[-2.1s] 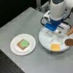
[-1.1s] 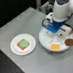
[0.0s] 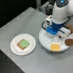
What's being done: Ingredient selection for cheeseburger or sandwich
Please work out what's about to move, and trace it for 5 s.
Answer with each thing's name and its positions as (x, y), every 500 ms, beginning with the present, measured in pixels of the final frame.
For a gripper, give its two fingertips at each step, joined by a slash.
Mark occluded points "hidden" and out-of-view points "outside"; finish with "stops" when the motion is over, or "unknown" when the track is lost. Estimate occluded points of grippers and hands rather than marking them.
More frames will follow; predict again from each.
red tomato slice: hidden hidden hidden hidden hidden hidden hidden hidden (48, 26) (47, 27) (46, 27)
yellow cheese slice: (55, 47) (55, 47) (55, 47) (55, 47) (56, 47) (58, 47) (60, 47) (63, 46) (65, 46) (65, 45) (67, 45)
brown burger patty: (69, 42) (69, 42) (69, 42) (69, 42) (70, 42) (70, 41) (71, 39) (71, 36) (71, 35) (71, 34) (70, 33)
plain bread slice: (69, 30) (69, 30) (69, 30) (69, 30) (68, 29) (68, 28) hidden hidden hidden hidden hidden
gripper: (51, 32)/(60, 37) (51, 33)/(60, 37) (51, 33)/(60, 37) (51, 33)/(60, 37) (51, 34)/(60, 37) (51, 34)/(61, 36) (51, 35)/(61, 35) (52, 35)/(62, 34) (52, 36)/(61, 34) (52, 36)/(61, 34) (52, 36)/(61, 33)

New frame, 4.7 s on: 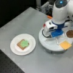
red tomato slice: (47, 27) (46, 27) (44, 28) stops
yellow cheese slice: (66, 45) (67, 44) (69, 43) stops
brown burger patty: (71, 34) (70, 33) (69, 31) stops
gripper: (52, 36)/(61, 34) (52, 37)/(61, 33) (52, 37)/(60, 33) (52, 37)/(60, 33) (52, 37)/(60, 33) (52, 37)/(61, 33) (52, 34)/(61, 31) (52, 32)/(62, 29) (49, 28)/(60, 26) (47, 24)/(57, 23) (44, 21)/(53, 21)

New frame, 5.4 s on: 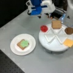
gripper: (41, 18)/(49, 18) (38, 17)/(45, 16) (36, 18)/(41, 16) (38, 21)/(41, 18) (39, 21)/(42, 17) (39, 23)/(41, 19) (39, 25)/(41, 19) (39, 26)/(41, 21) (40, 28)/(41, 23) (40, 29)/(42, 24) (41, 29)/(42, 24)

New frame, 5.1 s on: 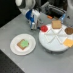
red tomato slice: (44, 29) (44, 29) (44, 29) (44, 29) (44, 29) (44, 29) (44, 28) (43, 26) (40, 23) (37, 22) (34, 23)
gripper: (41, 29)/(42, 24) (42, 29)/(43, 24) (42, 29)/(43, 24) (42, 29)/(44, 24) (42, 29)/(43, 25) (43, 27)/(43, 27) (43, 27)/(43, 27) (41, 25)/(41, 24) (38, 21)/(38, 21) (36, 20)/(36, 20) (32, 21)/(32, 21)

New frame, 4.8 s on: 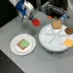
red tomato slice: (36, 22) (31, 25) (29, 30) (26, 36) (23, 38) (21, 40) (21, 42) stops
gripper: (34, 21)/(34, 20) (30, 23)/(30, 23) (27, 28)/(28, 27) (25, 34)/(25, 34) (22, 36)/(22, 36) (20, 38)/(20, 38) (20, 40)/(21, 40) stops

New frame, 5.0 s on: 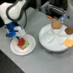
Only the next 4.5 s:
red tomato slice: (21, 42) (22, 42) (22, 42) (22, 42) (24, 44) (24, 44) stops
gripper: (20, 40)/(21, 40) (20, 40)/(21, 40) (21, 40)/(21, 40) (21, 40)/(21, 40) (21, 40)/(21, 40) (19, 40)/(23, 40) (19, 39)/(24, 40) (20, 36)/(25, 36) (24, 33)/(30, 33) (35, 28)/(42, 29)

